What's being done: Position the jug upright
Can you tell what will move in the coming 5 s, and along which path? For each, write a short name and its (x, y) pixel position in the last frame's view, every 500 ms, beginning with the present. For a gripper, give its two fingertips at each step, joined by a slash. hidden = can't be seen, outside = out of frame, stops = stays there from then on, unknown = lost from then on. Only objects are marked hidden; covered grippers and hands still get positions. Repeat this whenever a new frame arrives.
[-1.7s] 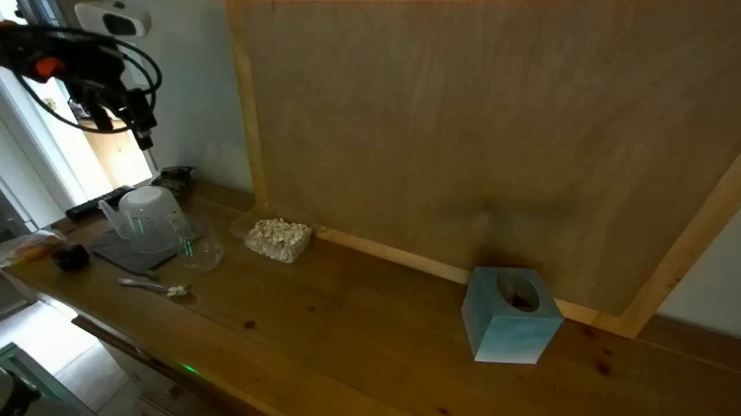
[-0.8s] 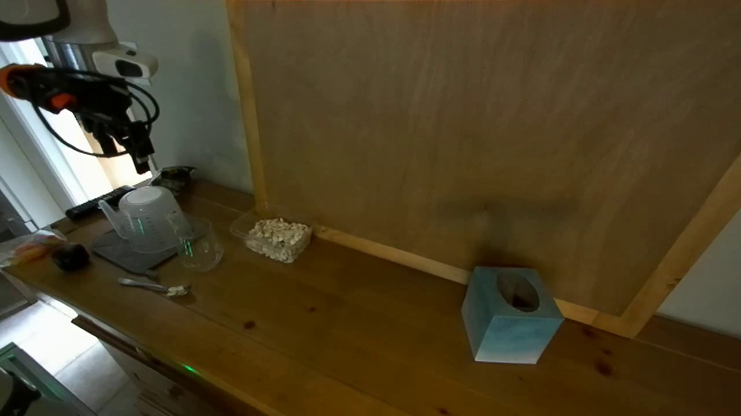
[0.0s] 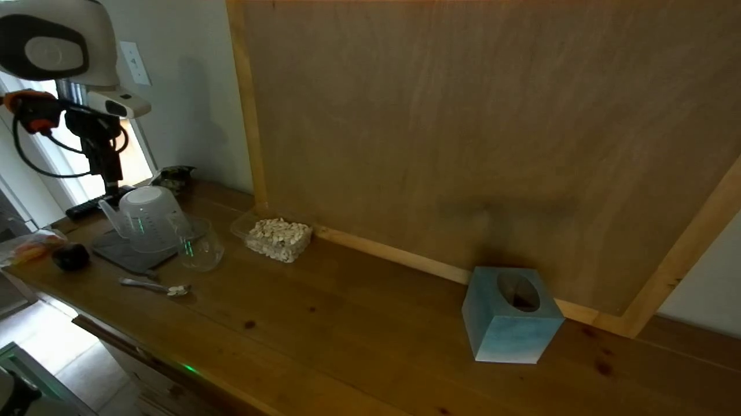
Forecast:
gripper: (113, 194)/(100, 175) (112, 196)/(99, 179) (101, 206)/(83, 191) (107, 208)/(89, 195) (118, 207)/(103, 193) (117, 210)/(96, 199) (115, 211)/(103, 207) (110, 209)/(106, 209) (87, 208)/(83, 208) (93, 207)/(88, 209) (105, 212)/(99, 214)

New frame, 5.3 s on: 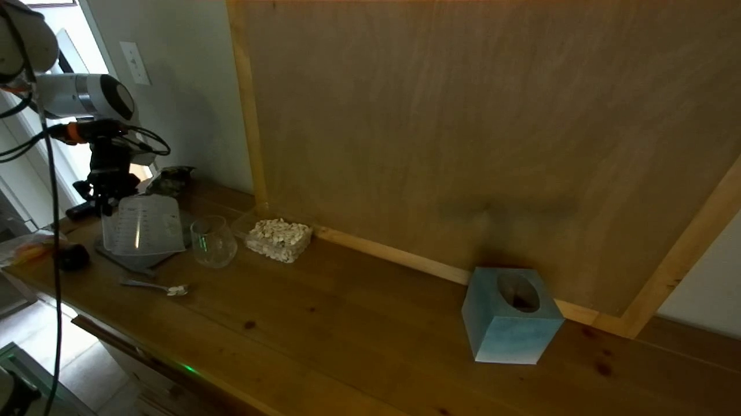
translucent plastic jug: (142, 226) (162, 216) stops
gripper: (108, 214)/(102, 215) (128, 206)/(121, 208) (140, 201)/(120, 207) (147, 175)/(111, 184) (134, 157)/(100, 160) (134, 170)/(105, 167) (137, 174)/(111, 167) (142, 187)/(125, 170) (153, 202)/(146, 177) (174, 200)/(174, 169) (176, 194)/(181, 162)

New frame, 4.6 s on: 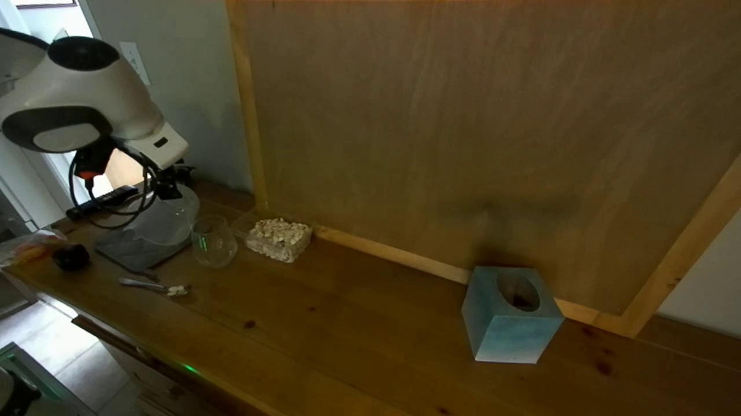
gray pot holder: (142, 245) (142, 245) (142, 245) (142, 245) (142, 245) (142, 245) (142, 245) (142, 245) (141, 252) (140, 261) (141, 260)
gripper: (177, 196)/(179, 165) (175, 197)/(180, 165) (175, 212)/(178, 181) (180, 208)/(180, 178) (171, 199)/(174, 168) (162, 205)/(168, 174) (158, 207)/(166, 176) (164, 208)/(171, 183) (169, 199)/(171, 190) (167, 185)/(167, 184) (166, 178)/(165, 177)

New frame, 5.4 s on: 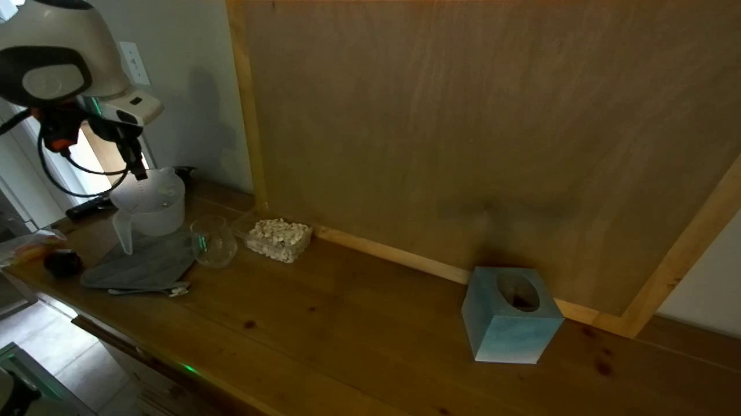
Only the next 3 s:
translucent plastic jug: (149, 205) (132, 224) (137, 227) (149, 219) stops
gray pot holder: (141, 260) (141, 260) (143, 259) (152, 253) stops
gripper: (144, 178)/(143, 177) (126, 197)/(126, 196) (139, 201)/(138, 201) (152, 193)/(152, 192) (157, 190)/(155, 184) (152, 174)/(144, 159) (131, 160)/(122, 149)

